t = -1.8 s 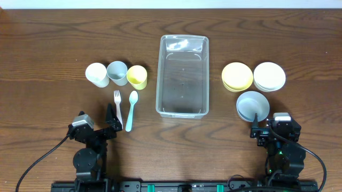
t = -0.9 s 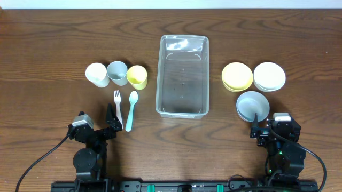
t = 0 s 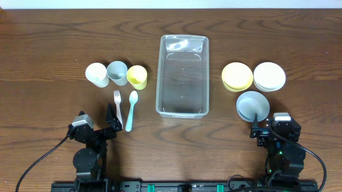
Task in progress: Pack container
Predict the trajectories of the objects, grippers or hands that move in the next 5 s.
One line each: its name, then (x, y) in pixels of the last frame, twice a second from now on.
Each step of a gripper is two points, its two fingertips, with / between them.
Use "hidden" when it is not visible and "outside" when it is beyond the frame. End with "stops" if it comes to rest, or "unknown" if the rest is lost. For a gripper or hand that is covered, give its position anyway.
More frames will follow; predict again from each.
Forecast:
robot's left gripper: (84, 112)/(109, 105) (84, 112)/(109, 105) (84, 112)/(109, 105) (84, 112)/(109, 105) (84, 112)/(109, 105) (84, 112)/(109, 105) (84, 112)/(109, 105) (84, 112)/(109, 105) (84, 112)/(109, 106) (76, 89)/(105, 83) (56, 60)/(85, 52)
robot's right gripper: (256, 114)/(287, 114) (256, 114)/(287, 114) (256, 114)/(287, 114) (256, 114)/(287, 114) (256, 114)/(287, 114) (256, 114)/(287, 114) (256, 114)/(287, 114) (256, 114)/(287, 114) (252, 107)/(282, 106) (251, 98)/(278, 101) (254, 56)/(283, 58)

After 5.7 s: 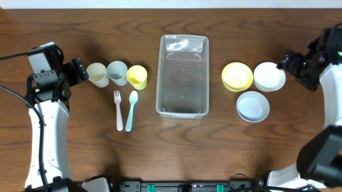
white bowl: (269, 77) (269, 77) (271, 77) (275, 79) (247, 29) (190, 46) (181, 59) stops
grey bowl: (253, 107) (253, 107) (253, 107) (253, 107) (253, 107) (253, 107) (253, 107) (253, 107) (252, 108) (249, 112) (240, 74)
robot's right gripper: (278, 64)/(301, 80) (277, 75)/(298, 88) (279, 83)/(292, 91) (289, 87)/(289, 87) (272, 18)/(272, 18) (193, 51)/(193, 51) (188, 53)/(201, 54) (275, 52)/(290, 57) (258, 109)/(273, 114) (262, 124)/(263, 124) (257, 80)/(257, 80)

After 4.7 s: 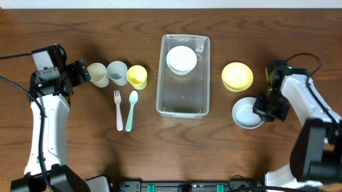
grey bowl: (248, 113) (235, 49) (216, 52) (197, 56) (182, 59) stops
yellow bowl: (237, 77) (237, 77) (237, 77) (237, 77) (237, 77) (237, 77) (237, 77) (237, 76) (227, 25) (204, 41) (181, 57)
robot's right gripper: (265, 120)/(265, 120) (241, 48)/(241, 48) (206, 55)/(206, 55) (192, 55)/(195, 55) (226, 43)/(237, 46) (259, 69)/(273, 75) (244, 84)/(256, 89) (251, 81)/(251, 81) (222, 17)/(222, 17) (190, 58)/(194, 58) (224, 33)/(241, 38)

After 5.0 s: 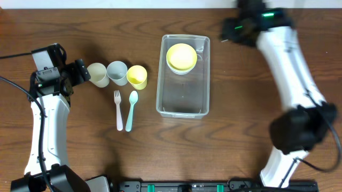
white cup: (97, 75) (97, 75) (97, 75) (93, 69) (85, 60) (147, 42) (172, 63) (172, 71) (171, 73) (171, 75) (174, 81)
robot's left gripper: (55, 77)/(81, 67) (62, 85)/(86, 72) (64, 81)/(87, 68) (80, 82)/(92, 75) (78, 63)/(79, 63) (145, 33)/(145, 33) (167, 65)/(168, 65) (165, 66)/(170, 68) (165, 68)/(165, 68) (164, 71)/(165, 71) (162, 73)/(168, 76)
robot's right gripper: (224, 33)/(241, 38) (295, 44)/(317, 64) (298, 44)/(320, 64) stops

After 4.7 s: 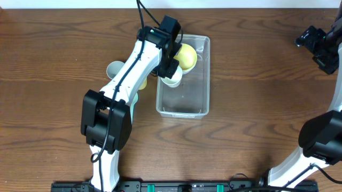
white cup: (172, 76) (176, 85) (175, 85) (175, 85) (175, 85) (175, 85) (173, 84) (171, 83) stops
grey cup: (118, 73) (118, 73) (118, 73) (118, 73) (118, 71) (124, 42) (148, 48) (164, 67) (169, 79) stops
robot's left gripper: (165, 73)/(165, 73) (160, 69)/(166, 72) (87, 44)/(102, 43) (101, 69)/(115, 66) (110, 71)/(112, 71) (104, 40)/(105, 40) (163, 58)/(164, 58) (162, 71)/(162, 71) (154, 71)/(166, 75) (109, 55)/(124, 56) (122, 75)/(132, 75)

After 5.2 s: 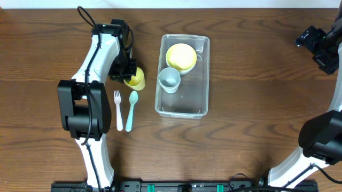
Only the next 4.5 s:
yellow cup: (135, 78) (154, 66) (166, 62) (169, 72) (170, 76) stops
pale pink fork: (119, 110) (119, 110) (119, 110) (119, 110) (119, 110) (119, 110) (119, 110) (118, 111) (117, 104) (118, 78)
robot's left gripper: (126, 81)/(129, 81) (126, 51)/(127, 51) (161, 64)/(162, 64) (155, 71)/(163, 74) (109, 71)/(123, 71) (105, 100)/(117, 99) (111, 111)/(122, 110) (115, 108)/(121, 108) (117, 110)/(118, 110) (134, 62)/(135, 62)

